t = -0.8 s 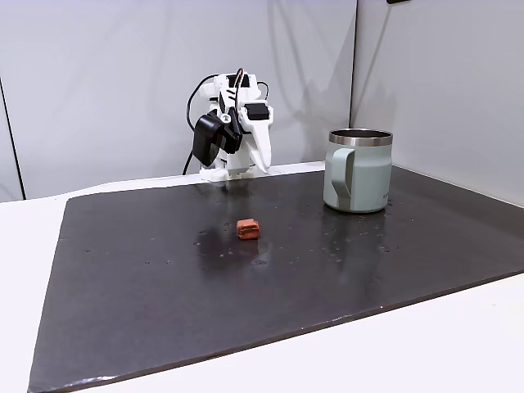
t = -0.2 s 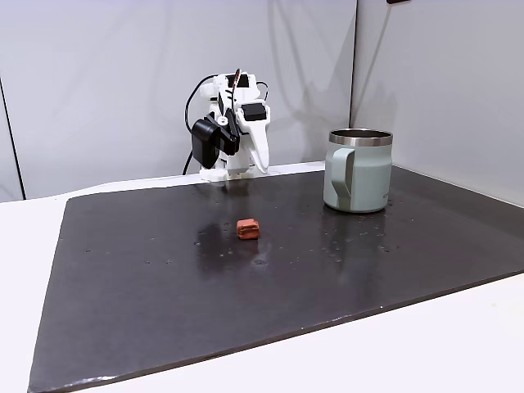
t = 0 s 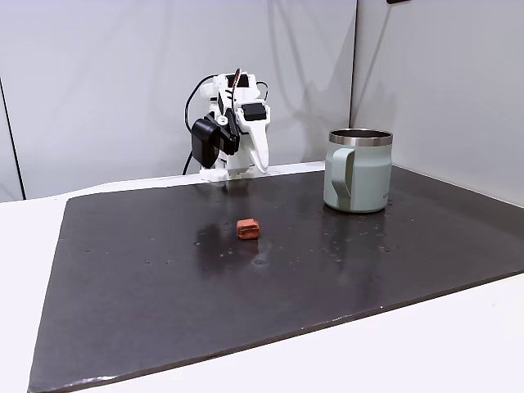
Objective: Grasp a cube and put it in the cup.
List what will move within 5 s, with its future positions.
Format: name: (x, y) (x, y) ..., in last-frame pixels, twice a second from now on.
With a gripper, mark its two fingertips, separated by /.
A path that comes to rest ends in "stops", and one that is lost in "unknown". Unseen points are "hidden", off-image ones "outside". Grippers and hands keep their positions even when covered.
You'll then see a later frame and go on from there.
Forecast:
small red-orange cube: (248, 229) (248, 229) (248, 229) (248, 229) (248, 229) (248, 229) (248, 229) (248, 229) (248, 226) (248, 210) (248, 194)
gripper: (263, 175)/(263, 175) (265, 142)/(265, 142) (267, 146)/(267, 146) (266, 164)/(266, 164) (264, 173)/(264, 173) (254, 175)/(245, 177) (251, 193)/(240, 202) (249, 220)/(238, 233) (249, 230)/(239, 246) (251, 232)/(247, 239) (250, 227)/(248, 230)

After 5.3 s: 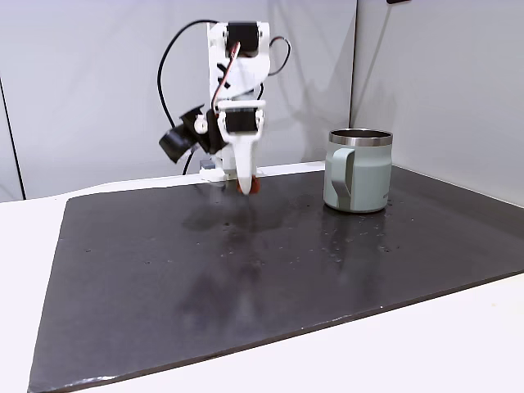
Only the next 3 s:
small red-orange cube: (248, 185) (244, 113) (309, 94) (356, 97) (357, 116) (356, 121) hidden
gripper: (250, 188)/(248, 189) (246, 123)/(244, 122) (310, 104)/(312, 101) (354, 105)/(360, 103) (354, 123)/(360, 122) (354, 128)/(372, 126) (354, 129)/(378, 126)

